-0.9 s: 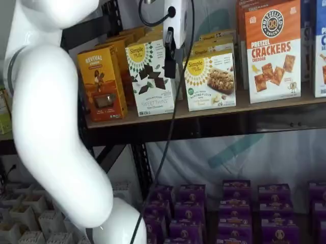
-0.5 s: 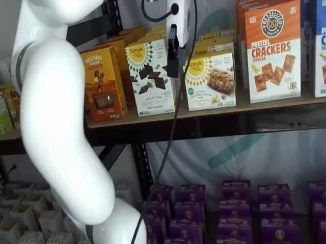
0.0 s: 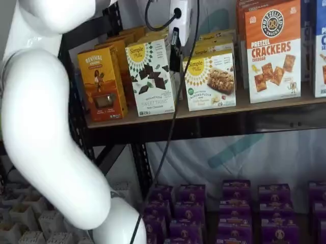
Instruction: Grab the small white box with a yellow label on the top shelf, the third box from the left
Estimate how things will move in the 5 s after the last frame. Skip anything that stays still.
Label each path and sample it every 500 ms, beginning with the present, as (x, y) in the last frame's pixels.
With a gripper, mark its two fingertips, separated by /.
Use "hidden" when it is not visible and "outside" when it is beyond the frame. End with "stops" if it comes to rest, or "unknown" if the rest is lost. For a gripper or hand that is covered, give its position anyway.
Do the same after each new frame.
gripper: (175, 70)/(182, 51) (184, 70)/(190, 50) (190, 74)/(195, 57) (192, 77)/(196, 63) (193, 80)/(197, 65) (194, 80)/(197, 67) (194, 79)/(198, 67) (194, 79)/(197, 70) (195, 79)/(197, 71) (195, 79)/(197, 72) (193, 81)/(195, 75)

